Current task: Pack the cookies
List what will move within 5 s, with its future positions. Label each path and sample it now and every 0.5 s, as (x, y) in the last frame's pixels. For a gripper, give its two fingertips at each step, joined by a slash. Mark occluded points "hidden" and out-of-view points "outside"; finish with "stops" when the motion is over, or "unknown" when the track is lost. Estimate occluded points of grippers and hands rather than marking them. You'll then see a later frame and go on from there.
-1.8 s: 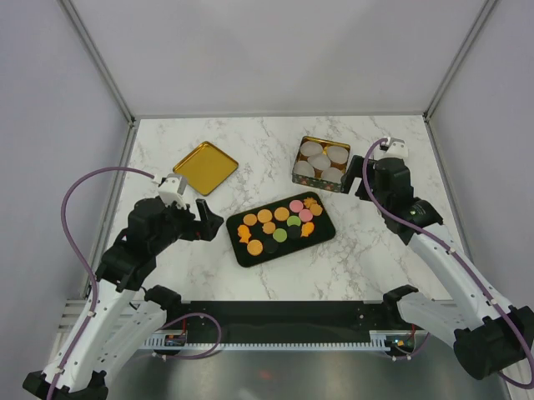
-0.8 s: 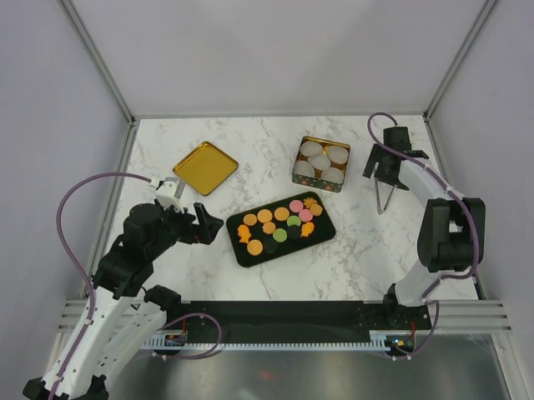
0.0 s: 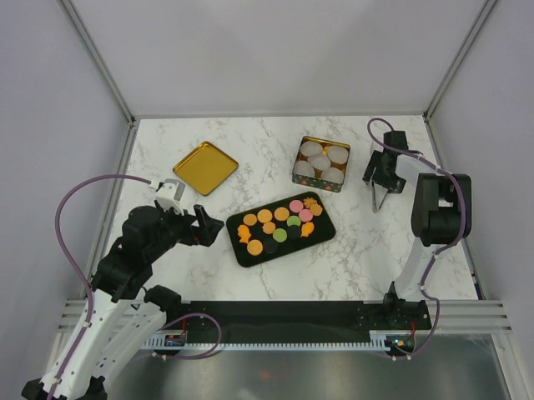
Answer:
metal tongs: (380, 177) (380, 175) (378, 170) (376, 170) (372, 164) (349, 184) (323, 221) (315, 236) (312, 243) (313, 247) (313, 249)
robot's right gripper: (368, 183)/(389, 191) (368, 181)/(388, 189) (367, 177)/(387, 184) (370, 177)/(384, 181) (365, 164)/(377, 167) (352, 180)/(363, 181) (316, 228)/(326, 225) (312, 243)/(324, 237) (307, 251)/(319, 244) (307, 252)/(320, 245) (310, 256)/(323, 248)

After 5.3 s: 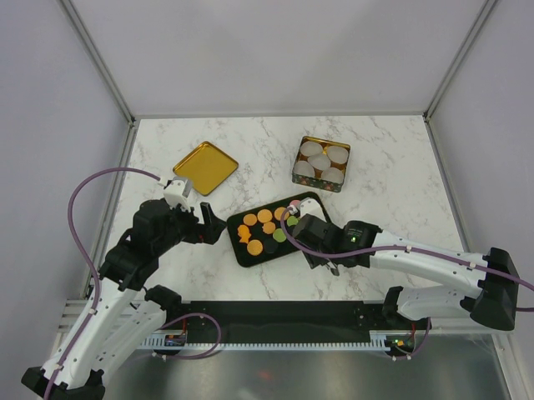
metal tongs: (313, 249) (312, 246) (314, 221) (320, 177) (319, 161) (318, 160) (317, 159) (318, 179) (300, 237) (290, 248) (287, 247)
black sandwich cookie: (294, 232) (293, 228) (292, 219) hidden hidden hidden hidden (312, 151) stops
robot's right gripper: (309, 257)/(322, 249) (310, 256)/(320, 250) (304, 237)/(314, 232) (316, 179)/(326, 177) (313, 163)/(323, 162) (311, 162)/(322, 162) (309, 162)/(325, 161) (314, 180)/(330, 179) (293, 252)/(307, 245) (286, 254)/(301, 247) (282, 252)/(296, 246)

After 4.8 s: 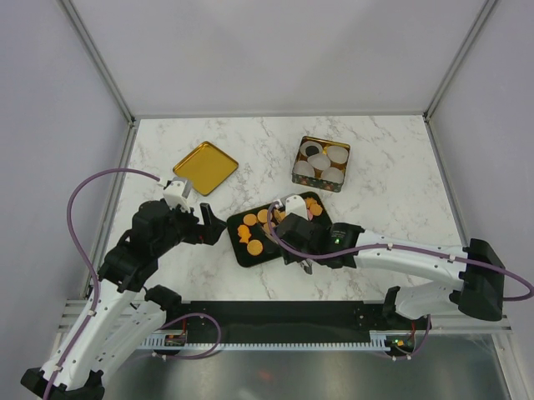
metal tongs: (287, 247) (287, 247) (286, 248) (296, 232) (316, 196) (336, 167) (340, 168) (340, 168) (322, 197) (301, 230) (285, 249)
orange flower-shaped cookie: (269, 227) (269, 227) (269, 227) (269, 227) hidden hidden hidden hidden hidden (337, 157) (337, 157)
robot's right gripper: (282, 252)/(296, 245) (282, 252)/(294, 246) (282, 254)/(295, 248) (285, 253)/(294, 249) (295, 221)/(304, 218) (331, 171)/(341, 172) (336, 170)/(345, 172) (333, 172)/(346, 174) (332, 166)/(346, 167) (294, 243)/(305, 239) (271, 269)/(282, 261)

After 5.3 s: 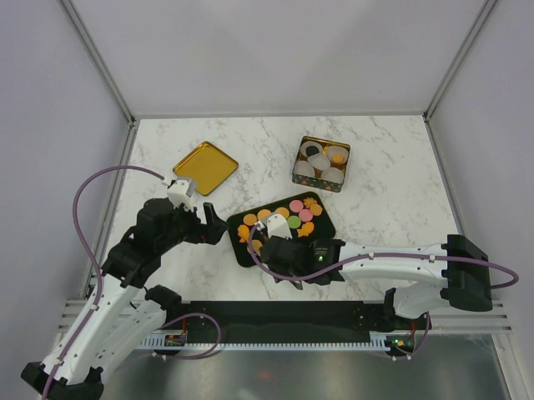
metal tongs: (275, 262) (275, 262) (275, 262) (276, 262) (280, 252) (297, 210) (316, 181) (326, 172) (326, 170) (315, 188) (293, 233)
round orange cookie: (255, 248) (255, 248) (255, 248) (255, 248) (258, 237) (280, 192) (305, 166) (319, 163) stops
robot's right gripper: (271, 269)/(284, 261) (272, 271)/(284, 262) (270, 272)/(282, 263) (274, 272)/(283, 264) (276, 259)/(285, 253) (290, 225)/(300, 221) (321, 174)/(331, 174) (322, 176)/(332, 176) (321, 175)/(335, 175) (314, 180)/(329, 179) (285, 251)/(297, 244)

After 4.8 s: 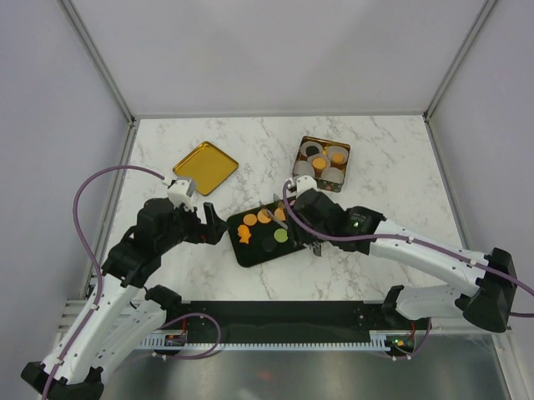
metal tongs: (294, 225) (293, 249) (294, 260) (295, 263) (294, 264) (293, 264) (292, 263) (292, 260) (294, 238) (315, 186) (316, 178)
black sandwich cookie: (269, 244) (269, 244) (269, 244) (269, 244) (269, 244) (269, 244) (269, 244) (269, 241) (272, 216) (302, 162) (304, 162)
robot's left gripper: (201, 219)/(227, 223) (201, 219)/(227, 223) (201, 219)/(227, 223) (201, 219)/(227, 223) (201, 219)/(227, 223) (201, 219)/(227, 224) (201, 219)/(227, 223) (201, 219)/(227, 223) (201, 219)/(227, 223) (200, 219)/(226, 222) (206, 204)/(233, 205)
robot's right gripper: (288, 233)/(301, 228) (285, 263)/(297, 255) (293, 267)/(305, 260) (293, 271)/(305, 263) (292, 273)/(304, 265) (290, 273)/(302, 265) (288, 272)/(301, 264) (290, 269)/(300, 263) (290, 247)/(299, 242) (312, 189)/(323, 187) (315, 186)/(325, 185)

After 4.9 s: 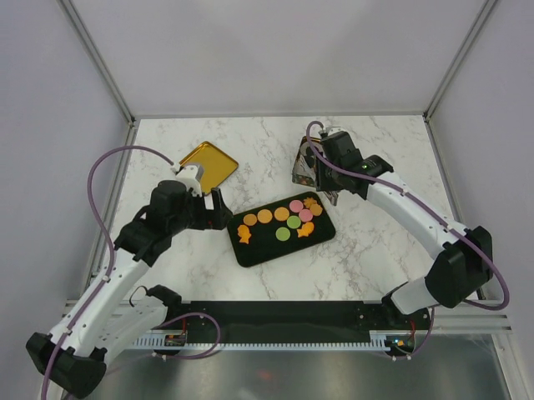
metal tongs: (316, 177) (314, 182) (314, 181) (314, 180) (314, 178) (309, 182) (310, 227) (310, 242) (306, 244) stops
black sandwich cookie: (304, 160) (303, 169) stops
robot's left gripper: (204, 211)/(231, 213) (206, 192)/(233, 193) (205, 192)/(231, 192) stops
robot's right gripper: (316, 184)/(326, 183) (312, 188)/(322, 187) (312, 186)/(322, 185) (311, 186)/(323, 184) (310, 184)/(324, 183) (305, 185)/(317, 183) (305, 235)/(318, 230) (307, 249)/(319, 244) (303, 251)/(315, 245) stops

